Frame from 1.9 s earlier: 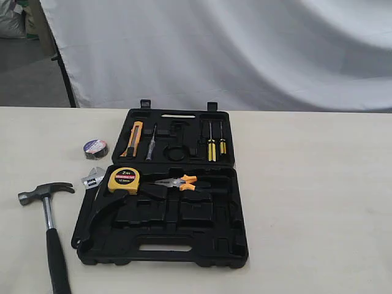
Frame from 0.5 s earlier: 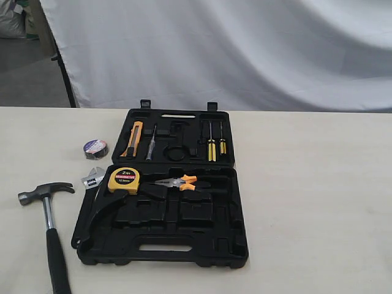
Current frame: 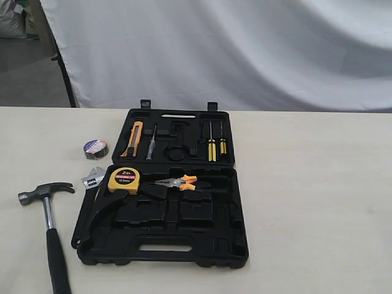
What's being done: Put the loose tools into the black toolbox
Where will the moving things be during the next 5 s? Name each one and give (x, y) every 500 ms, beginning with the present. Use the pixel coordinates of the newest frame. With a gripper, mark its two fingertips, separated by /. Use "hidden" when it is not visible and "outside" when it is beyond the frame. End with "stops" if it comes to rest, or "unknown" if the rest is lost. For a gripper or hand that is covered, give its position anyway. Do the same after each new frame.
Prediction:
right gripper: outside (388, 190)/(391, 228) (240, 162)/(242, 182) (136, 144)/(139, 154) (99, 141)/(103, 154) (72, 143)/(76, 158) (84, 142)/(90, 158) (109, 78)/(120, 95) (101, 76)/(113, 95) (103, 86)/(119, 107) (160, 117)/(170, 128)

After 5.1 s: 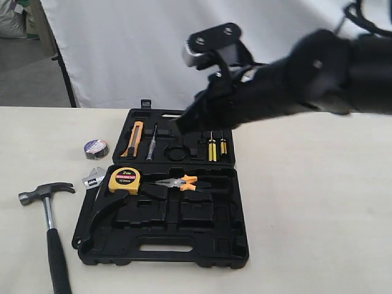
left gripper: outside outside outside outside (43, 61)/(44, 69) (72, 96)/(74, 106) (100, 130)/(105, 143) (110, 135)/(113, 146) (105, 138)/(115, 148) (107, 120)/(115, 127) (125, 121)/(132, 127)
right gripper: (173, 123)/(181, 132) (325, 157)/(309, 208) outside outside outside outside outside outside outside outside outside

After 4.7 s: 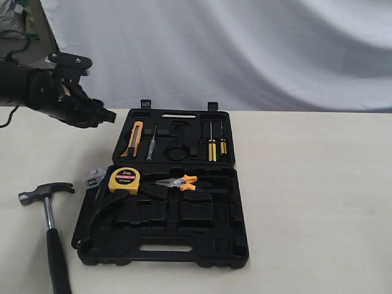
left gripper: (108, 113)/(115, 118) (137, 127)/(143, 133) (166, 140)/(172, 148) (186, 149)/(191, 157) (191, 151)/(196, 158) (195, 151)/(201, 161) (197, 148)/(202, 159) (195, 143)/(200, 150) (194, 137)/(197, 141) (193, 154)/(195, 157) (192, 151)/(195, 155)

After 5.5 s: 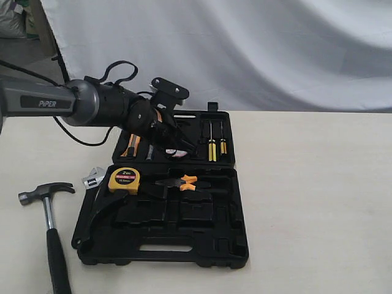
adjustable wrench with black handle: (86, 205) (86, 205) (86, 205) (86, 205) (86, 205) (86, 205) (85, 205) (84, 205) (83, 205) (80, 207) (79, 193)
left gripper: (192, 146)/(195, 150) (149, 158)/(151, 164) (107, 170)/(108, 178) (96, 176)/(96, 184) (105, 178)/(106, 185) (110, 181)/(111, 188) (113, 180)/(114, 186) (114, 181)/(115, 186) (114, 182)/(115, 187) (111, 183)/(112, 188) (113, 176)/(113, 182)

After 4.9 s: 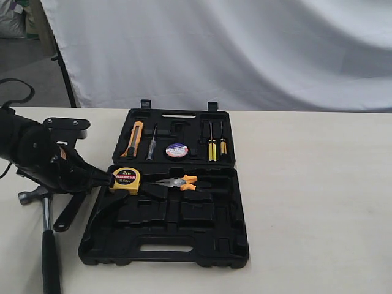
adjustable wrench with black handle: (79, 195) (78, 188) (80, 207) (80, 206) (81, 206) (76, 201) (89, 197) (122, 207) (132, 220) stops
claw hammer: (48, 234) (48, 234) (48, 234) (50, 232) (51, 230) (45, 229) (40, 230) stops
left gripper: (113, 177)/(113, 183) (113, 172)/(113, 179) (113, 183)/(113, 188) (114, 182)/(114, 187) (115, 181)/(115, 187) (114, 175)/(113, 180) (127, 171)/(126, 177) (158, 185)/(157, 191) (169, 196)/(168, 202) (171, 197)/(170, 203) (164, 189)/(155, 203)

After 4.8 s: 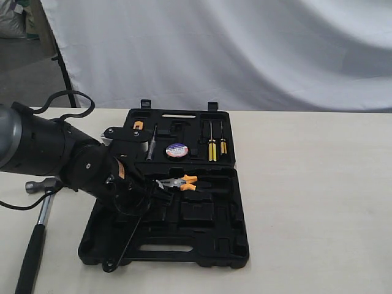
adjustable wrench with black handle: (133, 222) (133, 222) (133, 222) (133, 222) (133, 222) (133, 222) (136, 222) (145, 221) (155, 214) (166, 196) (171, 182)
left gripper: (172, 195)/(170, 203) (152, 180)/(132, 202) (151, 160)/(101, 202) (163, 137)/(76, 203) (170, 144)/(74, 194) (174, 156)/(75, 190) (183, 171)/(84, 197) (186, 173)/(87, 200) (183, 160)/(92, 208) (170, 134)/(108, 216) (151, 125)/(133, 221)

